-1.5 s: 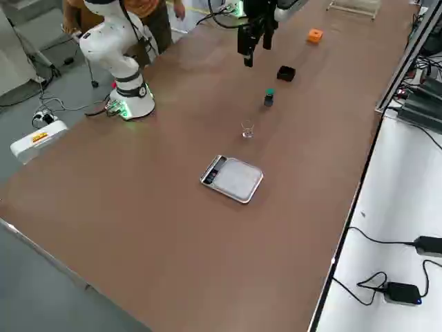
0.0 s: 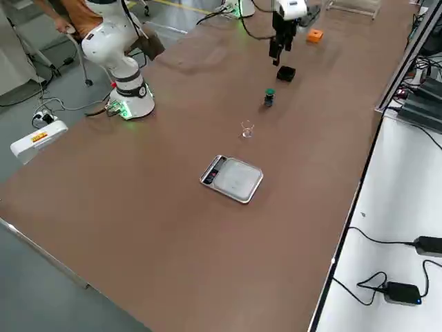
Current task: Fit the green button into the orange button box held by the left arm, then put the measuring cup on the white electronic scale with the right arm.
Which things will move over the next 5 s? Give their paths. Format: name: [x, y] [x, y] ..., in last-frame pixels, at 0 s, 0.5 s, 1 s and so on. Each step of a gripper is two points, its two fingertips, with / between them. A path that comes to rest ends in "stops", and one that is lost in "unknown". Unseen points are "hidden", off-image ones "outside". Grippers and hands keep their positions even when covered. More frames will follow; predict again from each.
green push button: [269, 97] [269, 97] [269, 97] [269, 97] [269, 97] [269, 97] [269, 97] [269, 98] [276, 92] [280, 82] [284, 72]
robot's left gripper: outside [332, 16]/[336, 10] [329, 21]/[332, 15] [320, 33]/[323, 27] [316, 36]/[320, 30] stops
robot's right gripper: [276, 65]/[286, 52] [272, 89]/[282, 76] [268, 97]/[277, 84] [267, 97]/[276, 86] [265, 99]/[275, 89] [265, 97]/[274, 89] [267, 96]/[273, 91] [268, 97]/[272, 92] [273, 94]/[277, 90] [286, 61]/[290, 57] [288, 54]/[292, 50]

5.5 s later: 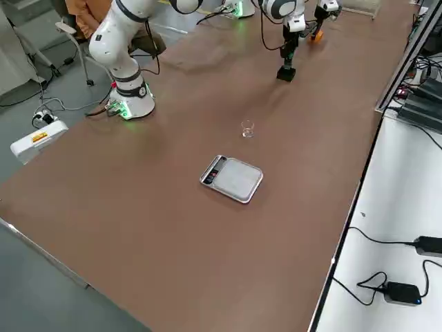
orange button box cover: [316, 35] [318, 35] [324, 30] [331, 21] [333, 18] [335, 16] [333, 19] [325, 25] [315, 32] [307, 39] [300, 47]
robot's left gripper: [313, 39]/[316, 33] [313, 39]/[317, 34] [321, 34]/[325, 28] [331, 24]/[334, 19] [331, 25]/[334, 19] [332, 20]/[336, 14] [330, 25]/[333, 18] [329, 26]/[331, 20] [317, 35]/[319, 28] [304, 44]/[307, 36] [295, 53]/[299, 45]
robot's right gripper: [286, 60]/[290, 57] [286, 64]/[289, 60] [286, 65]/[290, 61] [285, 66]/[289, 62] [285, 67]/[289, 62] [285, 66]/[291, 60] [288, 65]/[299, 57] [296, 59]/[307, 50] [290, 54]/[303, 45] [261, 51]/[277, 39] [242, 48]/[257, 33]

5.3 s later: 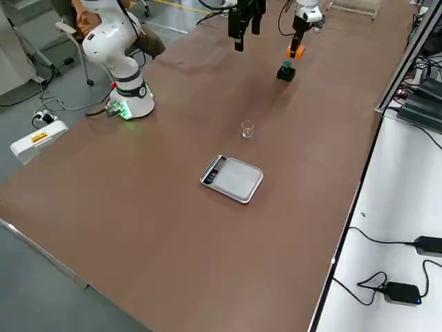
orange button box cover: [296, 51] [293, 53] [291, 55] [289, 57] [287, 59] [287, 61] stops
robot's left gripper: [293, 56]/[297, 49] [293, 57]/[297, 49] [287, 61]/[291, 53] [285, 62]/[290, 55] [285, 64]/[290, 56] [284, 66]/[289, 58] stops
robot's right gripper: [240, 50]/[255, 35] [243, 64]/[258, 49] [254, 93]/[268, 81] [256, 117]/[270, 106] [251, 125]/[264, 114] [251, 121]/[262, 112] [249, 123]/[259, 115] [249, 124]/[258, 118] [249, 125]/[257, 120] [249, 126]/[255, 122] [250, 126]/[255, 123]

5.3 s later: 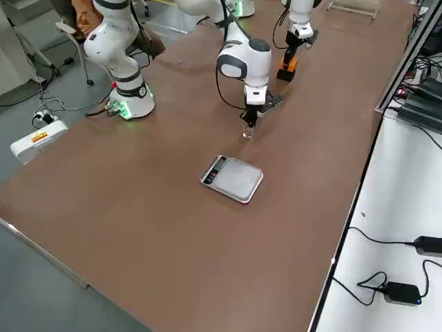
clear measuring cup: [247, 129] [247, 128] [247, 127] [246, 129] [242, 136] [236, 152] [237, 163] [240, 173] [241, 177] stops
robot's right gripper: [251, 126]/[253, 124] [251, 125]/[252, 125] [250, 124]/[251, 123] [252, 120]/[253, 119] [248, 127]/[249, 125] [238, 145]/[239, 143] [240, 162]/[241, 160] [243, 167]/[244, 166] stops

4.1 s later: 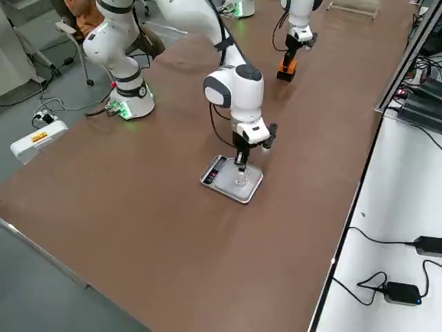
robot's left gripper: [286, 70]/[291, 61] [286, 70]/[291, 61] [287, 70]/[292, 61] [288, 69]/[293, 60] [290, 68]/[295, 59] [291, 66]/[296, 57] [293, 62]/[296, 57] [294, 56]/[294, 56] [291, 57]/[291, 57] stops
robot's right gripper: [243, 169]/[243, 168] [242, 169]/[243, 167] [242, 169]/[243, 166] [241, 170]/[243, 164] [239, 169]/[242, 163] [241, 168]/[244, 161] [245, 161]/[248, 153] [252, 143]/[260, 126] [263, 96]/[271, 79] [269, 62]/[281, 46] [266, 60]/[280, 44]

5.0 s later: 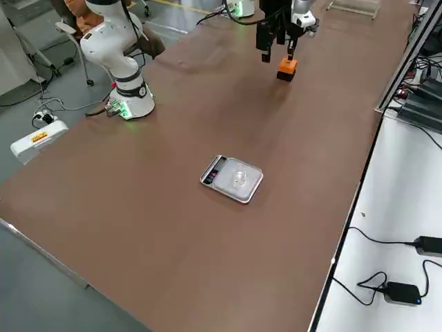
robot's right gripper: [266, 60]/[280, 44] [266, 53]/[278, 38] [264, 52]/[278, 38] [260, 54]/[275, 39] [258, 55]/[274, 41] [256, 56]/[274, 42] stops

